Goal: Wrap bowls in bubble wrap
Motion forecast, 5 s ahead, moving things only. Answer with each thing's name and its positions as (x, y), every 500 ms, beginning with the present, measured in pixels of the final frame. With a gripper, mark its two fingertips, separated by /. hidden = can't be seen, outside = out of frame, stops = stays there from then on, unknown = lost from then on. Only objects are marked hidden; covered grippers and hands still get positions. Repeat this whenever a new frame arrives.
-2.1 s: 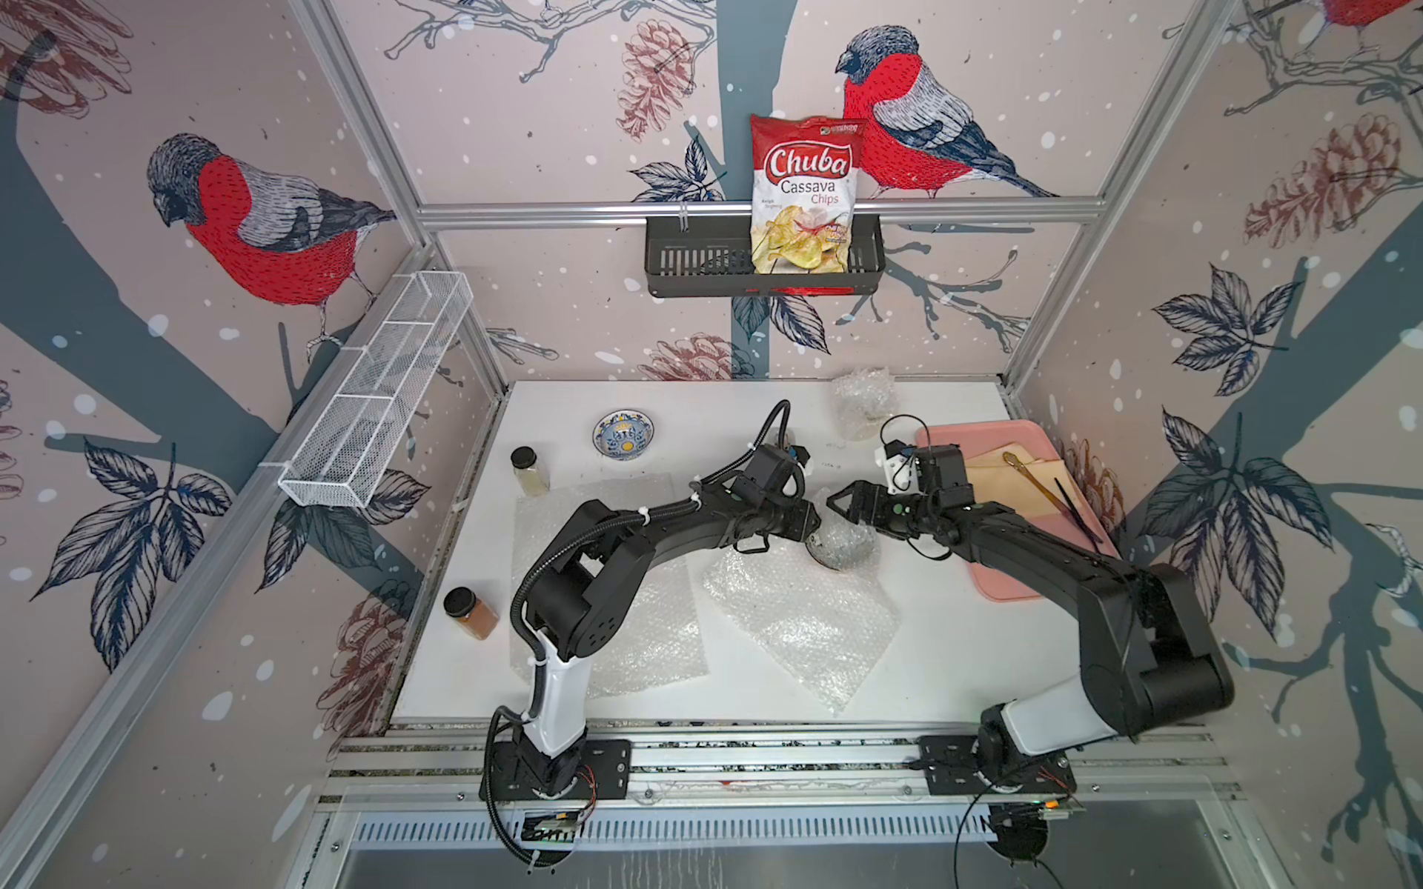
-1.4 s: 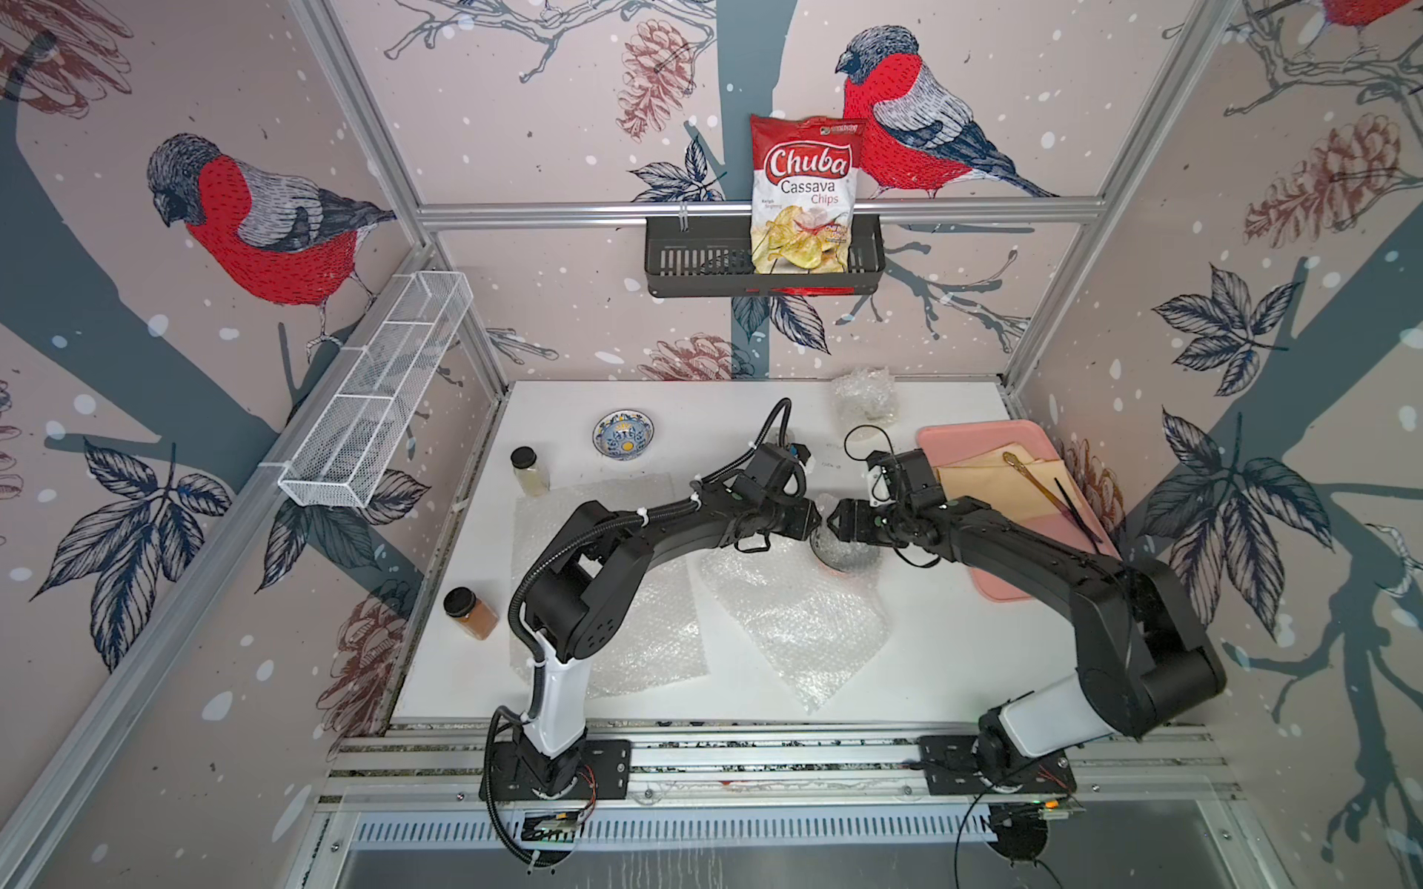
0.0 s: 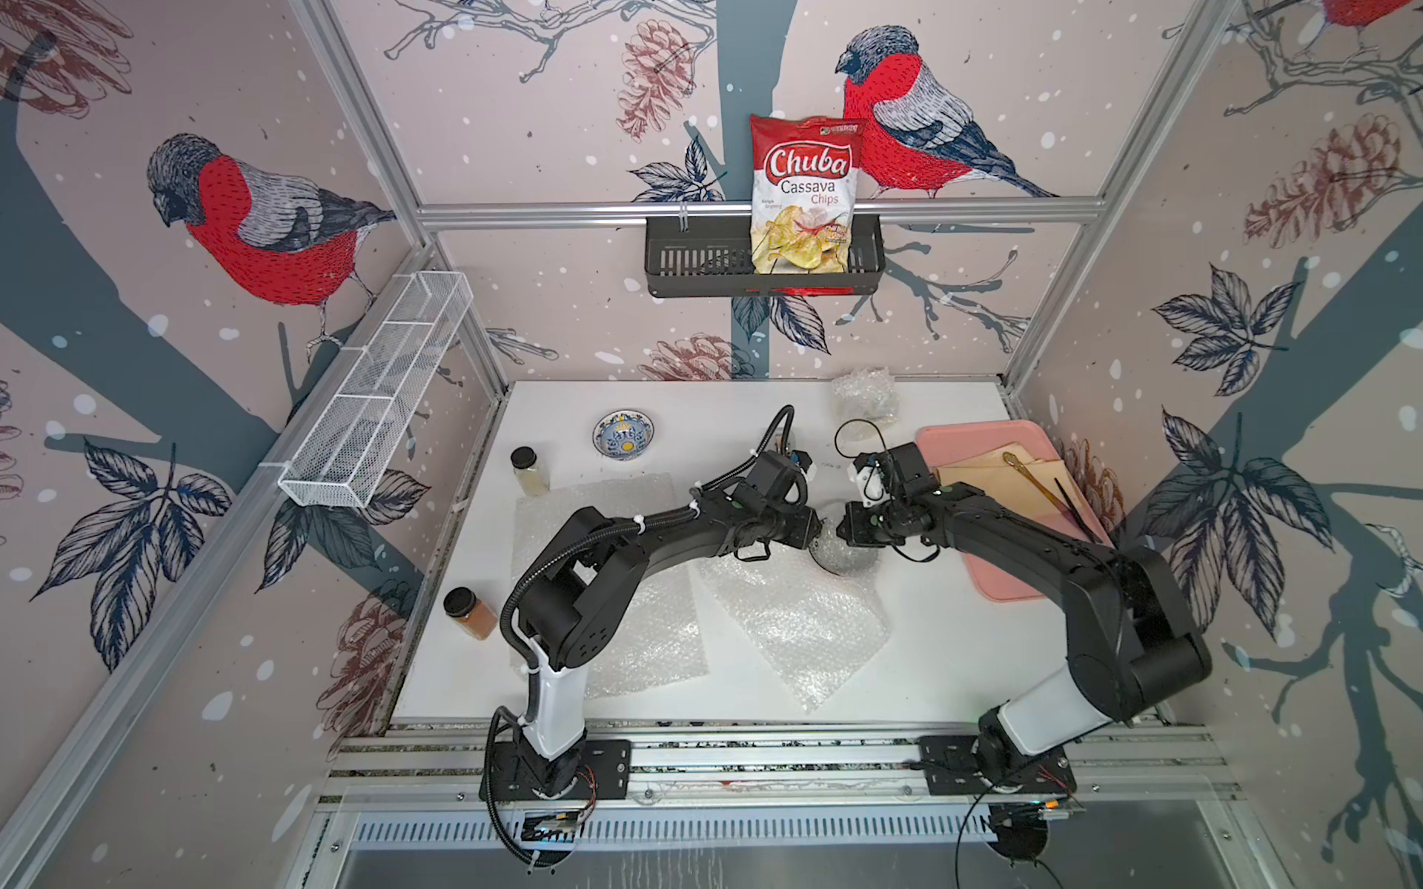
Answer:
small patterned bowl: (840, 547) (841, 547) (843, 548) (842, 547) (839, 541) (836, 536) (837, 534) (835, 535) (820, 540) (805, 542) (806, 542)
robot's left gripper: (808, 525)/(822, 529) (815, 535)/(830, 541) (815, 531)/(830, 537) (817, 534)/(832, 540) (816, 533)/(832, 539) (786, 518)/(810, 524) (695, 547)/(728, 547) (736, 553)/(738, 553) (784, 528)/(785, 528) (822, 533)/(823, 533) (820, 534)/(821, 534)
robot's right gripper: (837, 533)/(841, 533) (826, 545)/(838, 546) (842, 516)/(878, 521) (834, 536)/(871, 540) (833, 544)/(859, 547) (843, 542)/(857, 544) (846, 540)/(859, 542) (846, 541)/(857, 543) (828, 539)/(837, 540) (810, 549)/(820, 549) (822, 543)/(849, 546)

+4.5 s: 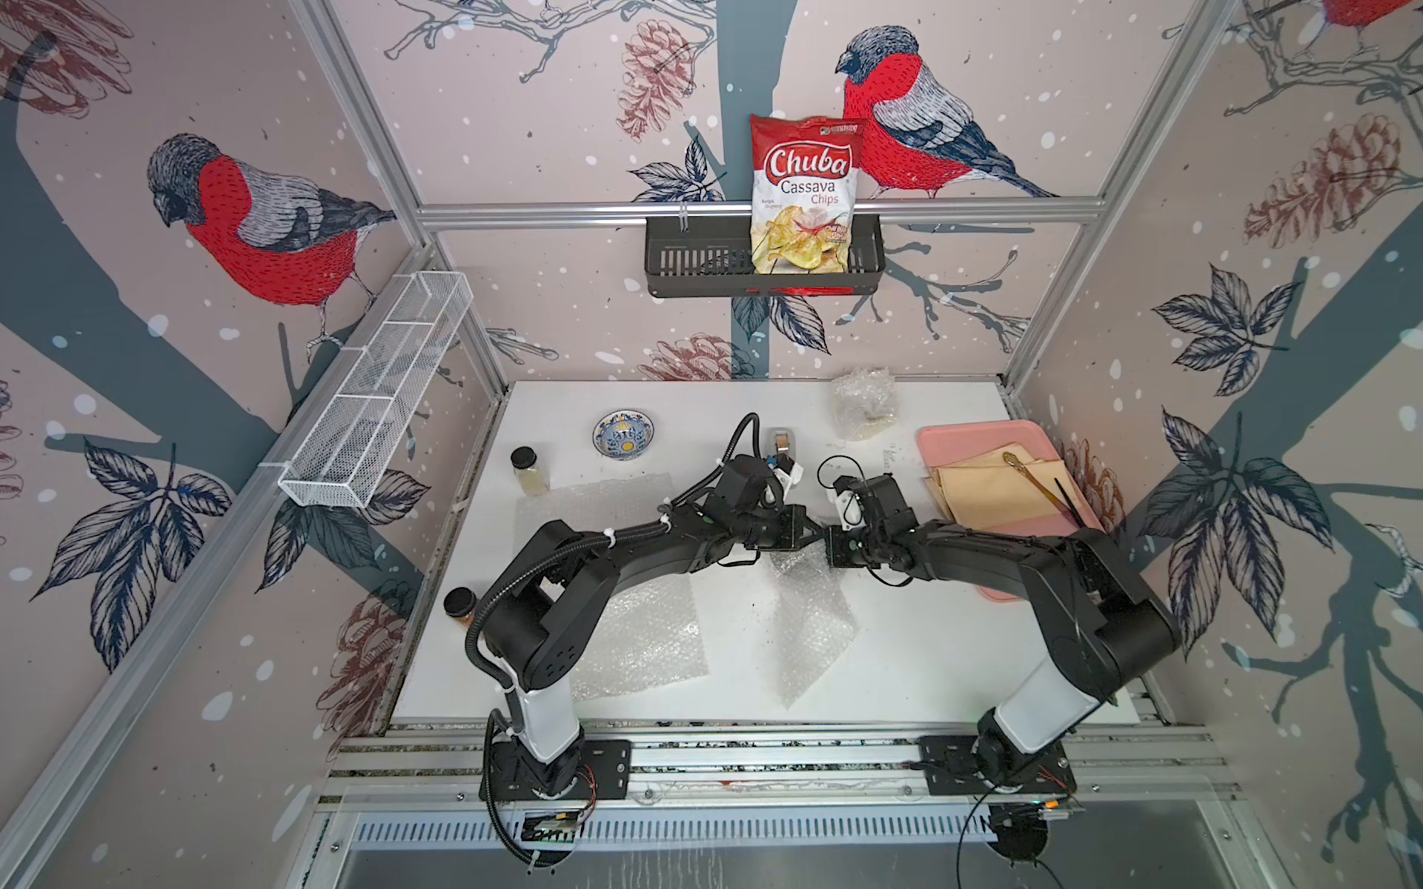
bubble wrap sheet: (809, 598) (810, 594) (811, 589) (813, 583) (813, 577) (805, 568) (798, 560) (796, 558) (796, 555) (797, 544) (796, 534)
robot's left gripper: (822, 533)/(823, 533) (820, 534)/(821, 534) (821, 535)/(822, 534) (813, 527)/(824, 527) (774, 535)/(799, 535) (758, 550)/(783, 549) (753, 544)/(769, 542) (751, 544)/(768, 542) (751, 543)/(768, 541) (752, 543)/(769, 542) (768, 544)/(785, 546)
robot's right gripper: (810, 549)/(820, 549) (822, 543)/(849, 546) (816, 540)/(844, 544) (813, 552)/(832, 553) (814, 549)/(829, 550) (787, 542)/(800, 540) (799, 531)/(827, 529) (815, 564)/(845, 560) (822, 594)/(832, 593) (833, 541)/(833, 541) (799, 507)/(800, 507)

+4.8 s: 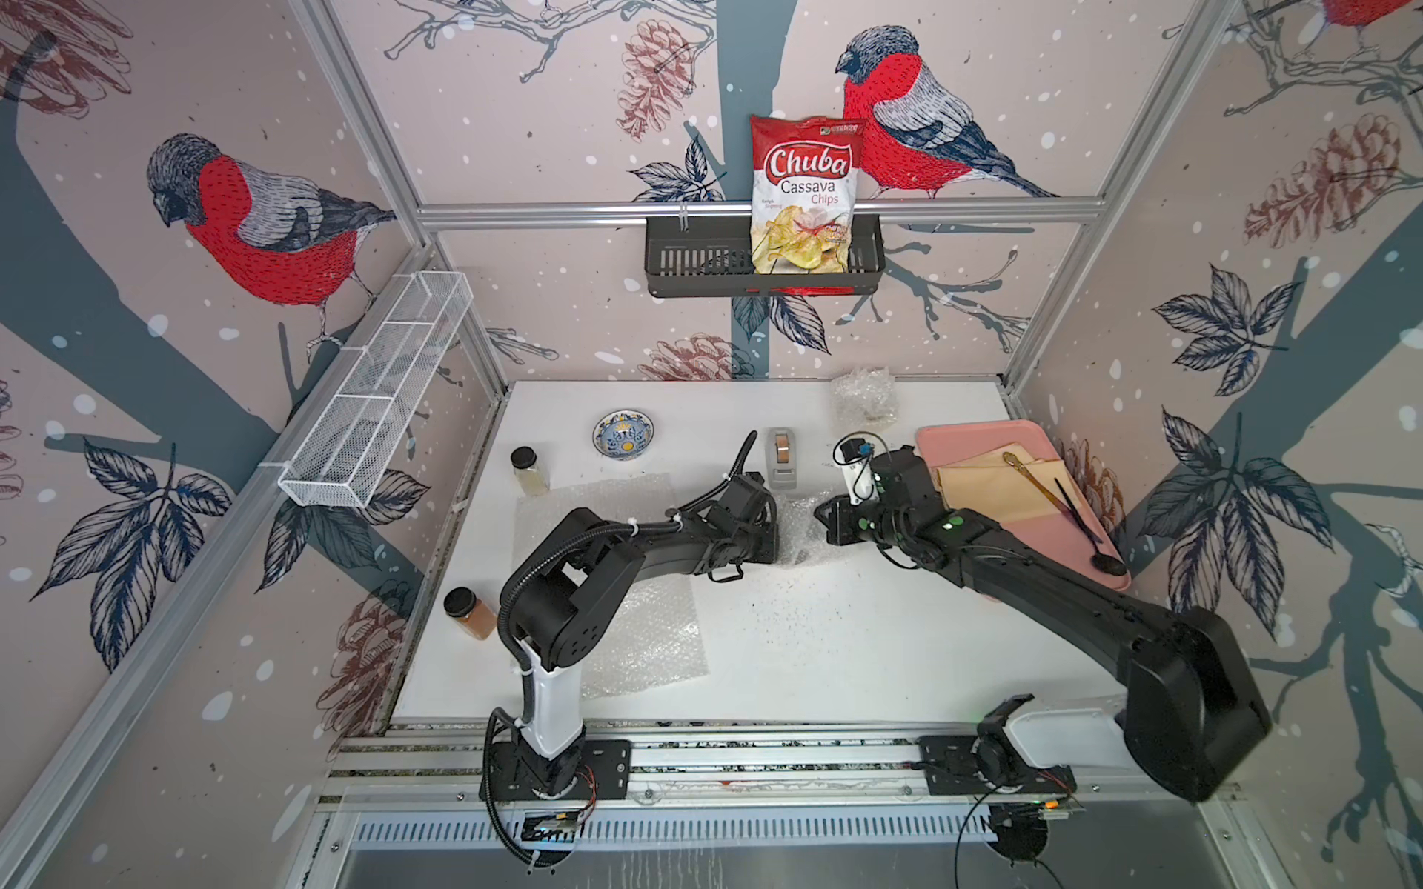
robot's left gripper: (764, 543)/(781, 544) (768, 545)/(785, 548) (746, 537)/(780, 541) (739, 535)/(779, 532) (756, 538)/(790, 533) (756, 542)/(773, 539) (755, 537)/(772, 535) (754, 537)/(772, 536) (740, 527)/(763, 527) (724, 517)/(757, 515) (714, 532)/(753, 526)
robot's right gripper: (816, 510)/(816, 510) (783, 525)/(783, 525) (781, 534)/(781, 534) (780, 535)/(780, 535) (779, 538)/(779, 538) (790, 540)/(792, 540) (802, 516)/(820, 515) (787, 518)/(815, 514) (792, 526)/(801, 525) (794, 531)/(796, 532) (786, 531)/(789, 531)

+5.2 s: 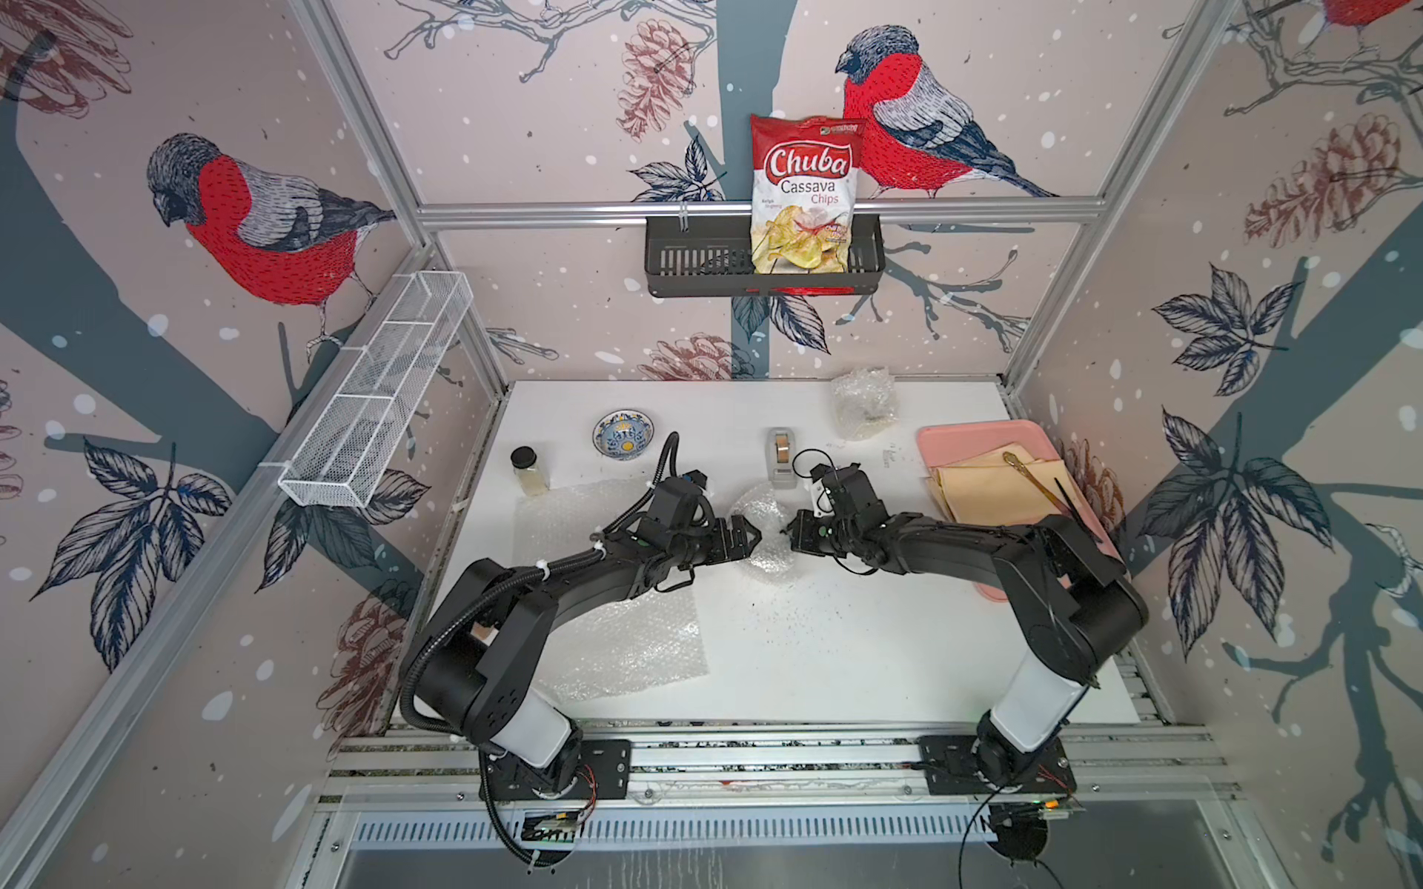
robot's right gripper: (781, 534)/(783, 534) (770, 542)/(781, 544) (792, 506)/(808, 511) (794, 454)/(805, 457) (779, 463)/(790, 466) (776, 462)/(782, 464) (778, 463)/(778, 464) (779, 464)/(779, 464) (783, 475)/(783, 475) (785, 507)/(785, 507) (795, 519)/(795, 519)

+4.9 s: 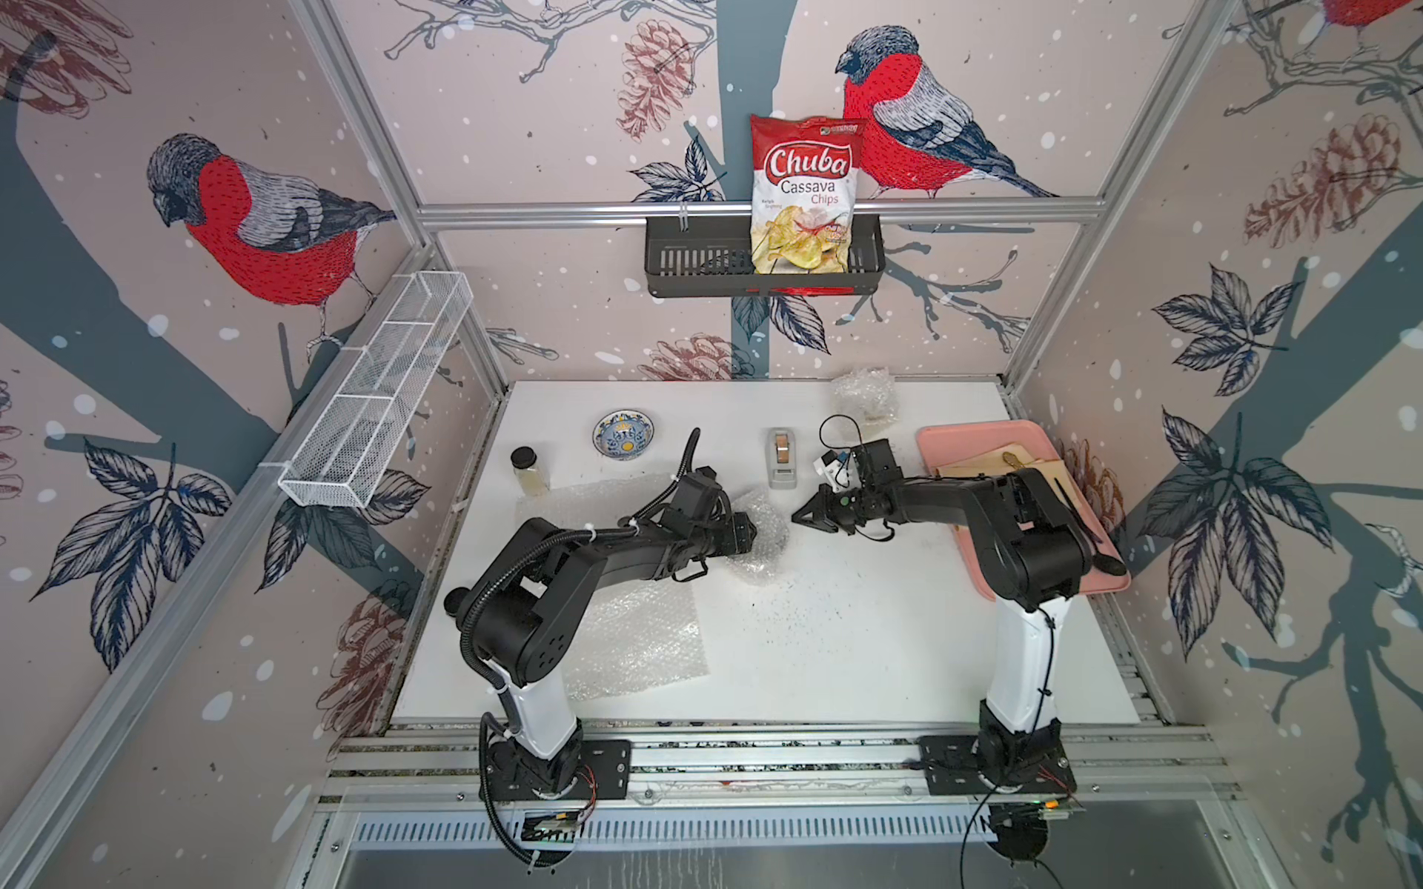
robot's right gripper: (793, 518)/(793, 518) (810, 516)/(811, 516) (810, 506)/(820, 512) (785, 491)/(797, 494) (776, 491)/(787, 492) stops

